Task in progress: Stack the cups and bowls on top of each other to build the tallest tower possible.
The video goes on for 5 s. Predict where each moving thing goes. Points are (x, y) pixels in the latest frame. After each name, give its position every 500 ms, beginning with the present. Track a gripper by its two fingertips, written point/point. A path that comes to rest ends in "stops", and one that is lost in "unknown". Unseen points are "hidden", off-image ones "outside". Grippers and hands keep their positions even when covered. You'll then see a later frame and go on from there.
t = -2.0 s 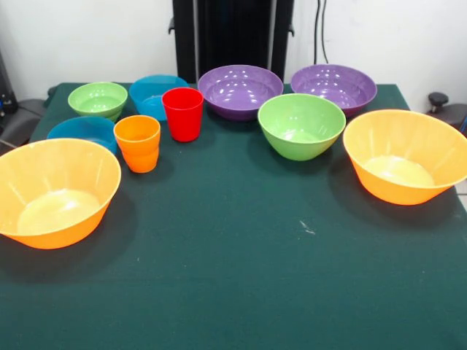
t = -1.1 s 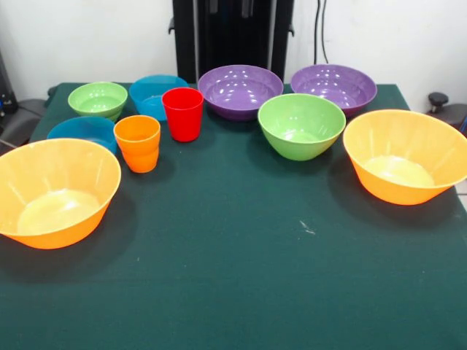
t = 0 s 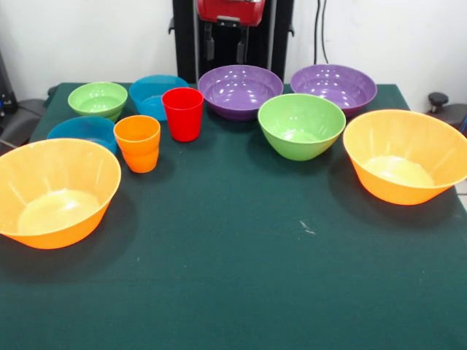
gripper: (240, 62)/(216, 59) (240, 61)/(216, 59) (241, 68)/(217, 66) (241, 76)/(217, 74) (242, 77)/(218, 75) (239, 77)/(216, 76) (225, 76)/(201, 74) (217, 78)/(193, 76) (226, 90)/(203, 90) (232, 101)/(210, 101) (229, 100)/(206, 101)

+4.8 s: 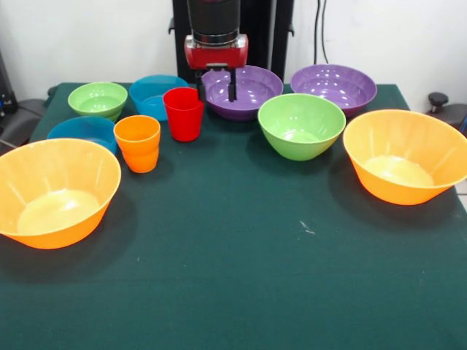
red cup: (184, 114) (183, 114) (183, 114) (183, 114) (183, 114) (183, 114) (183, 114) (179, 111) (175, 110) (169, 108) (158, 101)
translucent blue bowl: (159, 97) (159, 97) (159, 97) (159, 97) (159, 97) (159, 97) (159, 97) (154, 90) stops
gripper: (231, 101)/(208, 101) (216, 97)/(193, 97) (201, 92)/(177, 91) (198, 92)/(174, 90) (207, 96)/(184, 96) (211, 99)/(189, 99) (213, 103)/(192, 103) (199, 107)/(199, 107) (198, 108)/(198, 108) (187, 101)/(187, 101) (176, 93)/(176, 93)

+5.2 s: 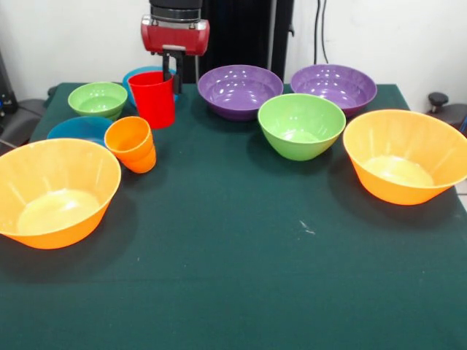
red cup: (153, 98) (157, 97) (153, 87) (139, 75) (139, 80) (141, 91) (124, 92) (105, 94) (98, 113) (94, 126) (88, 139)
orange cup: (132, 144) (135, 145) (146, 146) (142, 148) stops
gripper: (176, 93)/(176, 93) (181, 92)/(181, 92) (175, 79)/(175, 79) (160, 65)/(160, 65) (164, 72)/(164, 72) (164, 84)/(164, 84) (146, 81)/(146, 81) (122, 84)/(122, 84) (120, 103)/(120, 103) (117, 117)/(117, 117) (113, 130)/(113, 130)

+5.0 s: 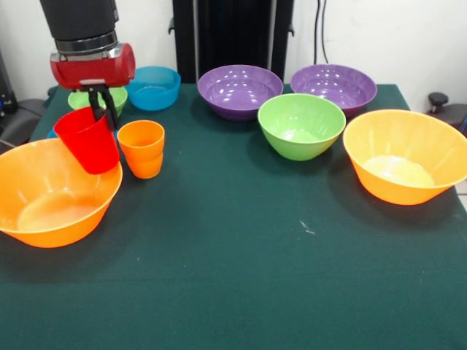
red cup: (88, 139) (82, 154) (93, 171) (147, 184) (164, 175) (121, 145) (82, 107) (85, 108) (97, 109) (98, 104) (89, 98)
orange cup: (142, 148) (142, 148) (142, 148) (181, 136) (193, 134) stops
large orange bowl: (50, 191) (50, 192) (63, 179) (99, 169) (82, 168) (38, 192) (28, 192) stops
gripper: (113, 130)/(113, 130) (106, 146)/(106, 146) (118, 162)/(118, 162) (171, 179)/(171, 179) (188, 167)/(188, 167) (144, 137)/(144, 137) (102, 102)/(102, 102) (106, 102)/(106, 102) (120, 106)/(120, 106) (122, 98)/(122, 98) (112, 91)/(112, 91)

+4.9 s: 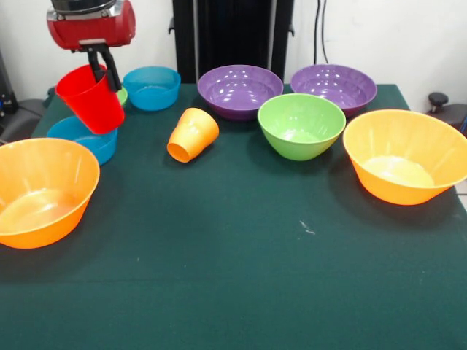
red cup: (91, 98) (73, 99) (48, 101) (40, 114) (34, 125) (38, 138) (52, 157) (57, 170) (56, 173) (58, 177) (63, 184)
gripper: (114, 91)/(114, 91) (101, 91)/(101, 91) (75, 94)/(75, 94) (71, 106)/(71, 106) (65, 118)/(65, 118) (65, 129)/(65, 129) (79, 149)/(79, 149) (86, 164)/(86, 164) (81, 167)/(81, 167) (84, 169)/(84, 169) (92, 177)/(92, 177)

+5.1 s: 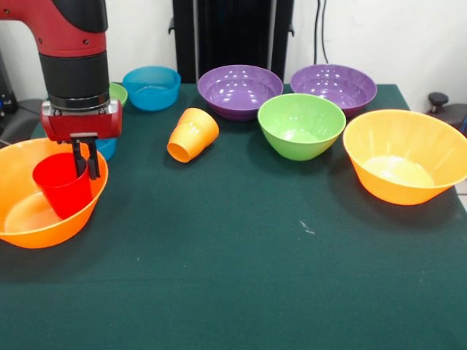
red cup: (63, 185) (67, 188) (68, 190) (74, 191) (77, 191) (77, 190) (77, 189) (78, 187) (81, 187) (89, 187) (100, 187)
large orange bowl: (36, 192) (42, 192) (42, 192) (48, 192) (50, 192) (50, 192) (50, 192) (50, 192) (54, 191) (61, 191) (72, 190)
gripper: (93, 179)/(93, 179) (96, 181)/(96, 181) (97, 183)/(97, 183) (105, 185)/(105, 185) (107, 185)/(107, 185) (107, 183)/(107, 183) (106, 181)/(106, 181) (107, 178)/(107, 178) (110, 179)/(110, 179) (116, 179)/(116, 179) (129, 180)/(129, 180)

